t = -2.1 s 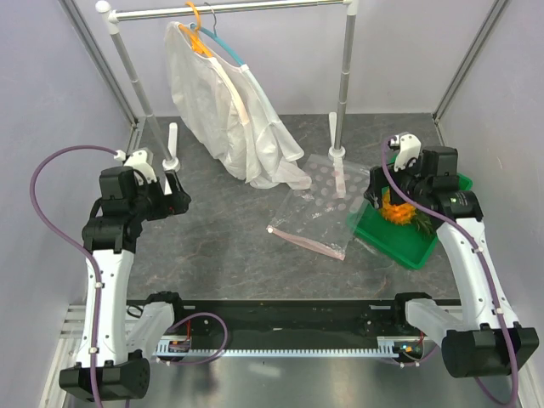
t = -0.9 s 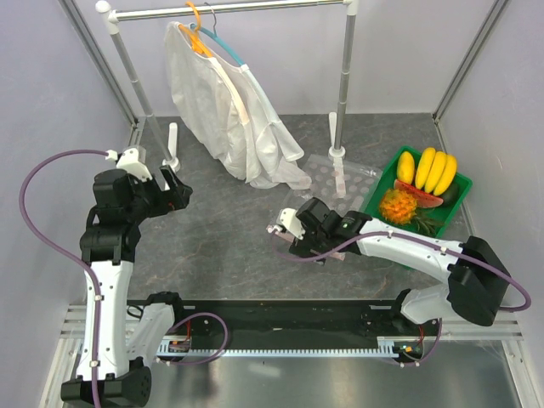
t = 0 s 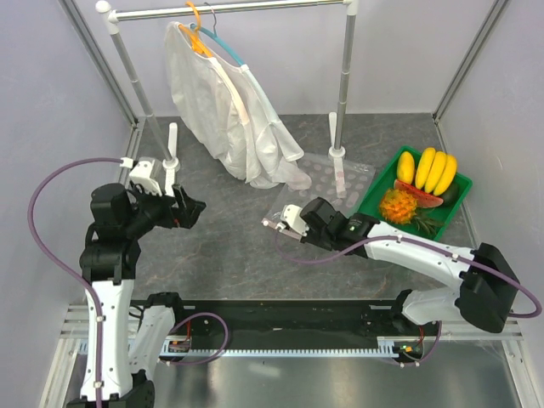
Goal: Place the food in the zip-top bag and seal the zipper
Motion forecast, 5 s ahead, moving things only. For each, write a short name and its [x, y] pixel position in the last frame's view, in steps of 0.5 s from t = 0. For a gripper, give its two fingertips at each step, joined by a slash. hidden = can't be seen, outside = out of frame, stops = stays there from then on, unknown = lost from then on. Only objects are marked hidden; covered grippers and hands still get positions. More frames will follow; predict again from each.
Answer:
clear zip-top bag: [320, 201] [285, 220] [267, 256] [282, 283] [259, 270] [255, 264] [255, 253] [251, 246] [247, 238] stops
robot's left gripper: [177, 198]/[203, 202] [189, 202]/[212, 222] [192, 193]/[211, 216] [201, 198]/[217, 215] [250, 219]/[262, 228] [260, 218]/[272, 228] [263, 225]/[271, 231] [264, 225]/[271, 229] [265, 220]/[265, 220] [274, 224]/[274, 224] [275, 222]/[275, 222]
robot's right gripper: [321, 234]/[321, 234] [304, 234]/[304, 234] [317, 247]/[317, 247] [296, 240]/[296, 240] [283, 215]/[283, 215] [283, 213]/[283, 213] [277, 213]/[277, 213] [271, 207]/[271, 207] [292, 213]/[301, 176] [351, 193]/[377, 175] [417, 228]/[438, 210]

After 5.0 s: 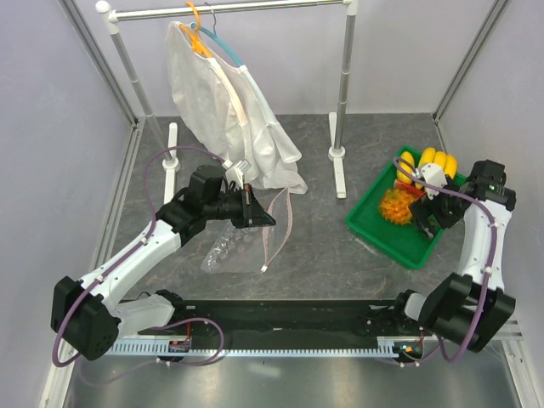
clear zip-top bag: [250, 238] [250, 238] [250, 239] [249, 240] [247, 241] [247, 240] [247, 240] [246, 241] [242, 239] [240, 228] [244, 220]
toy pineapple: [405, 211] [405, 209] [405, 208] [407, 201] [379, 184] [326, 174] [289, 208] [289, 227] [289, 244] [286, 241] [279, 227]
robot's right gripper: [417, 229]/[438, 210] [416, 234]/[427, 211] [416, 234]/[427, 213] [423, 220]/[423, 220] [425, 185]/[425, 185] [339, 187]/[339, 187] [305, 229]/[305, 229] [310, 238]/[310, 238] [321, 260]/[321, 260] [313, 252]/[313, 252] [302, 240]/[302, 240]

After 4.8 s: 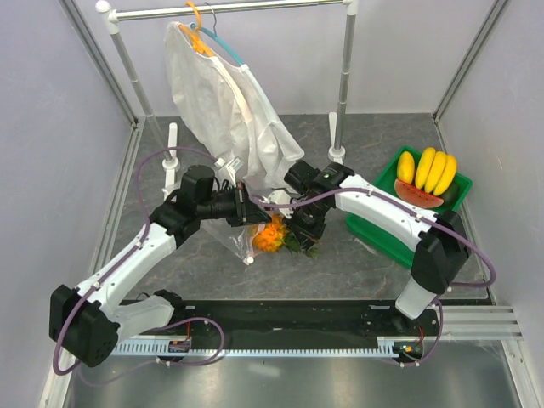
clear zip-top bag: [242, 222] [248, 225] [254, 230] [248, 224] [247, 224] [247, 224] [247, 224] [246, 226] [253, 220] [259, 217] [267, 219]
toy pineapple: [279, 235] [278, 232] [276, 239] [263, 236] [263, 237] [263, 237] [261, 239] [261, 238] [262, 230] [265, 229] [273, 230]
robot's left gripper: [271, 220]/[271, 220] [277, 218]/[277, 218] [273, 225]/[273, 225] [261, 217]/[261, 217] [260, 215]/[260, 215] [259, 215]/[259, 215] [259, 215]/[259, 215] [259, 217]/[259, 217] [246, 194]/[246, 194] [234, 199]/[234, 199] [243, 206]/[243, 206]
robot's right gripper: [304, 249]/[304, 249] [291, 231]/[291, 231] [272, 228]/[279, 215] [311, 226]/[323, 222] [294, 234]/[303, 233] [288, 247]/[295, 247] [281, 252]/[287, 252] [280, 248]/[280, 248] [285, 215]/[285, 215] [288, 207]/[288, 207] [283, 231]/[283, 231]

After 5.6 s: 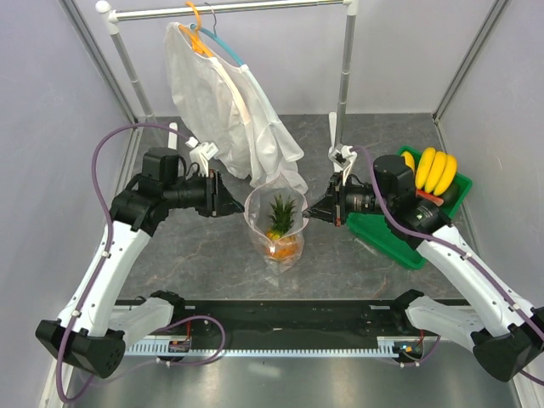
toy pineapple: [282, 231] [282, 232] [283, 232] [273, 230] stops
bunch of yellow bananas: [436, 171] [436, 171] [436, 171] [436, 171] [436, 171] [436, 171] [436, 171] [436, 171] [435, 170] [427, 167] [424, 166]
yellow mango: [405, 167] [405, 167] [405, 167] [405, 167] hidden [405, 167] [405, 167] [405, 167] [405, 167] [400, 168] [395, 171]
robot's left gripper: [240, 207]/[244, 208] [246, 207]/[255, 208] [261, 212]/[263, 213] [259, 205]/[259, 205] [258, 207]/[258, 207] [259, 204]/[259, 204] stops
robot's right gripper: [303, 213]/[303, 213] [304, 218]/[304, 218] [303, 217]/[303, 217] [308, 208]/[308, 208] [309, 214]/[323, 201] [380, 163]/[404, 162] [427, 170]/[448, 171] [437, 172]/[458, 172] [436, 169]/[457, 173] [423, 171]/[441, 175] [419, 171]/[430, 176]

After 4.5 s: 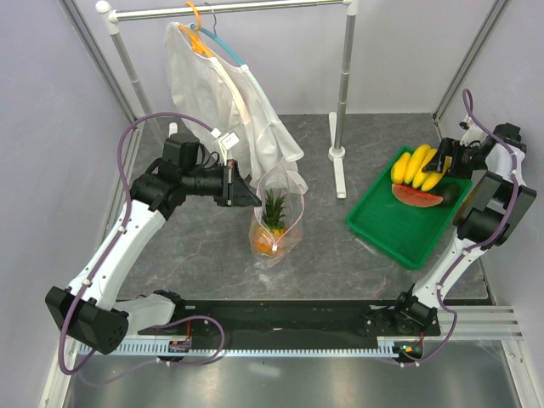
bunch of yellow bananas: [427, 167] [424, 166] [422, 164] [420, 151] [376, 170] [319, 208] [286, 218] [284, 210] [282, 206] [277, 208] [274, 215]
robot's right gripper: [424, 171]/[442, 175] [419, 172]/[431, 176] [425, 163]/[432, 166] [427, 152]/[429, 154] [384, 138]/[386, 137] [324, 210]/[322, 206] [299, 215]/[300, 214] [295, 201]/[298, 200] [284, 197]/[290, 199] [274, 196]/[281, 197] [288, 187]/[302, 181]

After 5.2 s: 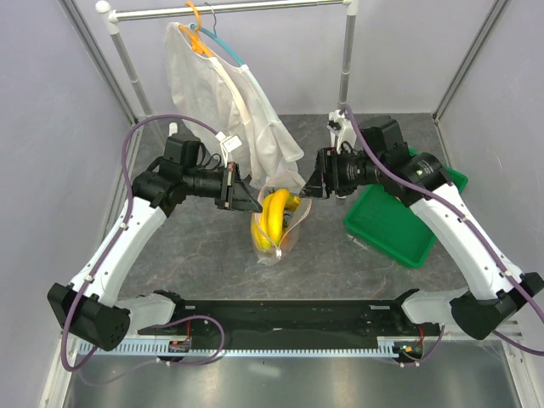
toy pineapple: [273, 229] [279, 231] [287, 234] [284, 238] [281, 238] [275, 232] stops
bunch of yellow bananas: [273, 218] [274, 215] [277, 218] [276, 235] [273, 236] [272, 231] [271, 233] [273, 234] [275, 235] [276, 234] [269, 229]
watermelon slice: hidden hidden [415, 196] hidden [415, 196] [415, 196] [415, 196] [412, 198] [389, 177] [342, 144] [270, 160]
robot's left gripper: [262, 209]/[262, 209] [262, 209]/[262, 209] [252, 202]/[252, 202] [260, 223]/[260, 223] [261, 209]/[261, 209] [263, 215]/[263, 215] [265, 215]/[265, 215] [266, 216]/[266, 216] [266, 217]/[266, 217] [266, 215]/[266, 215] [258, 203]/[258, 203]
robot's right gripper: [301, 194]/[316, 190] [302, 216]/[302, 216] [305, 211]/[305, 211] [301, 216]/[301, 216] [319, 211]/[321, 211] [375, 187]/[394, 176] [395, 187]/[405, 168] [398, 200]/[402, 189] [397, 170]/[397, 170] [345, 122]/[345, 122] [268, 139]/[268, 139]

